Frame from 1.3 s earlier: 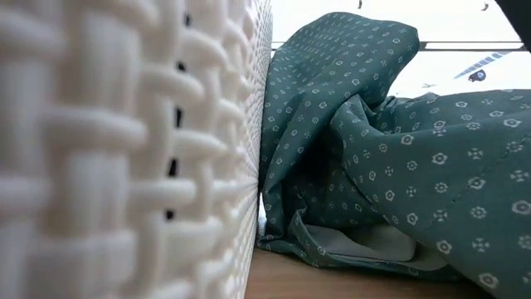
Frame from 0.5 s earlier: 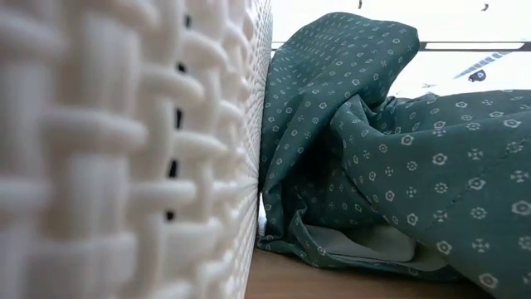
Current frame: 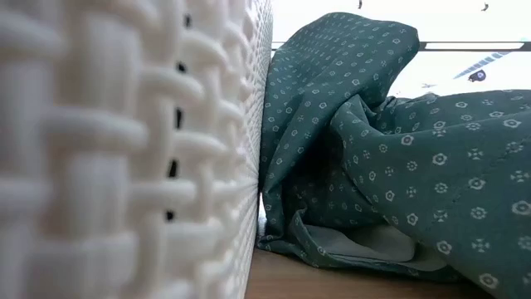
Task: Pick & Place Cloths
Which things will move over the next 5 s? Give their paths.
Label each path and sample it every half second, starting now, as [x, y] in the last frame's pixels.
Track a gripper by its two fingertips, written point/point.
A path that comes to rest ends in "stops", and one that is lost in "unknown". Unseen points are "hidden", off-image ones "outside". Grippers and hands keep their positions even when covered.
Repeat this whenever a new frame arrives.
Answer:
green patterned cloth: [390, 162] [390, 162] [390, 162] [390, 162] [390, 164] [387, 164] [388, 125] [392, 125] [386, 139] [382, 149] [383, 149]
black robot gripper: outside outside outside [353, 33]/[369, 18] [332, 62]/[361, 62] [339, 66]/[348, 66] outside outside outside outside outside

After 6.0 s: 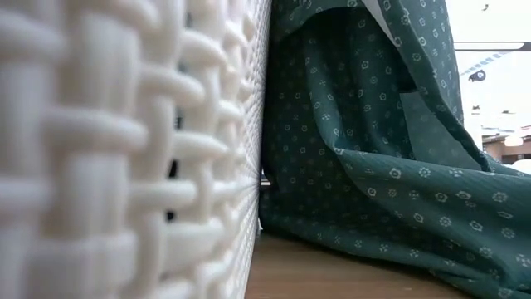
black robot gripper: outside outside outside [394, 93]/[407, 112] [400, 104]/[409, 112] [382, 29]/[390, 33] outside outside outside outside outside

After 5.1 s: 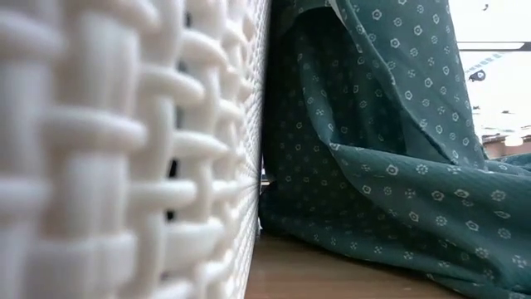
green patterned cloth: [383, 147] [383, 147] [383, 147] [382, 145] [374, 133] [338, 102] [326, 56] [331, 56] stops
black robot gripper: outside [398, 21]/[415, 42] [416, 98]/[432, 111] [431, 166]/[440, 168] outside outside outside outside outside outside outside

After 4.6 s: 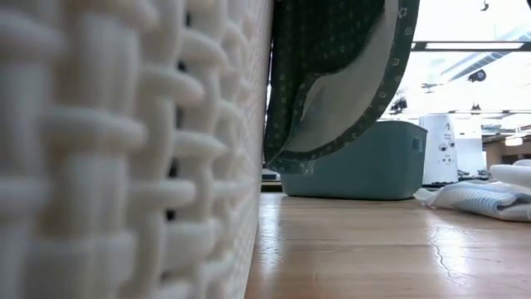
green patterned cloth: [330, 58] [330, 58] [330, 58] [330, 58] [330, 57] [294, 60] [268, 62] [280, 39] [303, 4] hidden hidden
white woven basket: [130, 147] [130, 147] [130, 147] [130, 147] [130, 147] [125, 144] [120, 140] stops
black robot gripper: outside outside outside [426, 30]/[448, 8] [365, 47]/[389, 50] [283, 34]/[295, 46] [242, 21]/[247, 28] [239, 21]/[246, 25] outside outside outside

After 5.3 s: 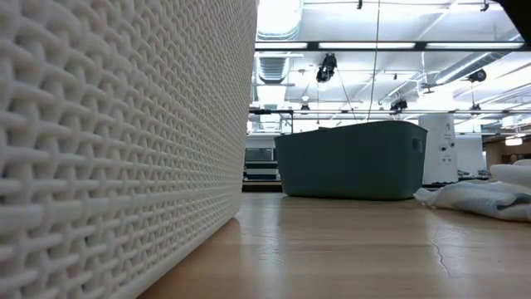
black robot gripper: outside outside outside outside [426, 35]/[431, 37] [421, 39]/[427, 43] [417, 42]/[422, 49] [396, 70]/[402, 70] [394, 69]/[408, 72] [447, 71]/[433, 64] [492, 88]/[459, 75]

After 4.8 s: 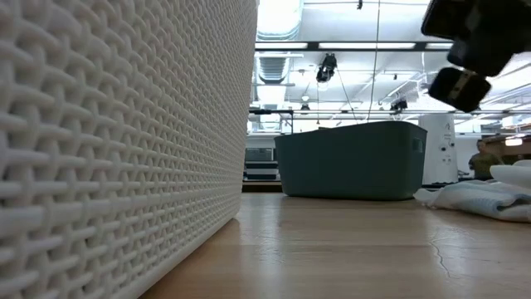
white sock with blue stripes: [503, 192] [503, 192] [503, 192] [496, 182] [479, 156] [462, 131] [429, 91] [381, 71] [357, 64] [344, 63] [334, 63]
black robot gripper: [485, 73]/[450, 58] [502, 111]/[473, 100] [519, 150]/[496, 141] [518, 155]/[497, 148] [491, 111]/[465, 103] [464, 67]/[432, 58] [418, 29]/[403, 13] [384, 5]/[377, 1] outside outside outside

